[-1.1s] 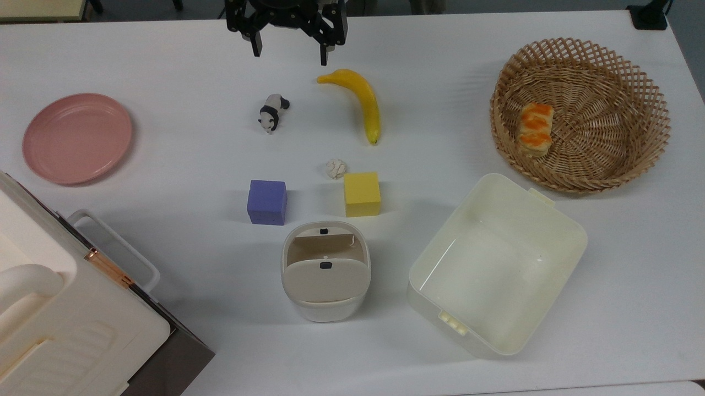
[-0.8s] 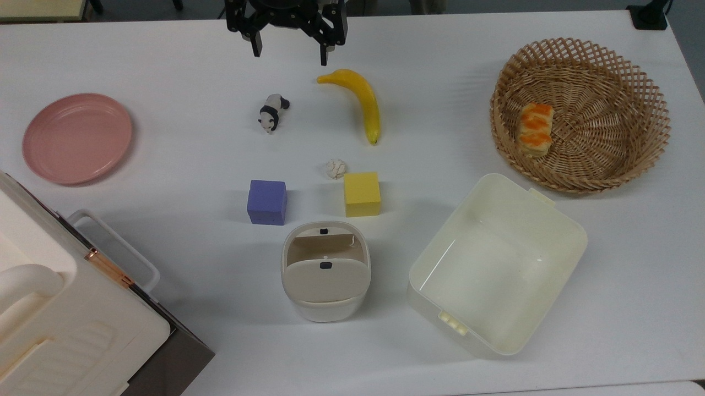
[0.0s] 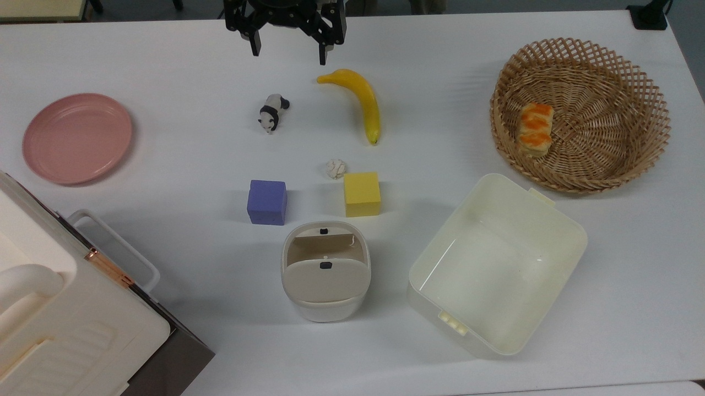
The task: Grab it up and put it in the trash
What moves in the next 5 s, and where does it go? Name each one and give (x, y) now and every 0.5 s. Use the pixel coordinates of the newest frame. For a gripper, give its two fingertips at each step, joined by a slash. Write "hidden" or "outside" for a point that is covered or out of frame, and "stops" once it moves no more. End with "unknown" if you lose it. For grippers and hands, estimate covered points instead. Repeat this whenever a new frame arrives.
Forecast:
crumpled white paper ball: (336, 168) (336, 168) (336, 168) (336, 168) (336, 168) (336, 168) (336, 168) (336, 168) (337, 164) (344, 151) (349, 155)
gripper: (260, 52)/(320, 60) (254, 52)/(314, 60) (256, 53)/(316, 62) (267, 64)/(325, 71) (302, 98)/(356, 101) (334, 132)/(382, 131) (326, 150)/(373, 151) (319, 164)/(361, 166) (328, 169)/(351, 170) (335, 147)/(357, 148) (337, 156)/(363, 156)

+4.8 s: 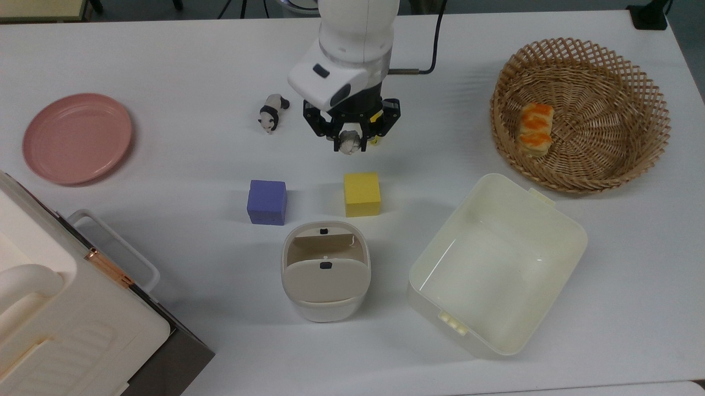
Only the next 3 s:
crumpled white paper ball: (349, 142) (348, 169) (342, 218) hidden hidden hidden hidden
gripper: (337, 146)/(362, 146) (332, 176)/(361, 177) (327, 207)/(360, 210) (294, 199)/(365, 210) (280, 184)/(354, 197) (302, 133)/(364, 147) (309, 81)/(366, 91)

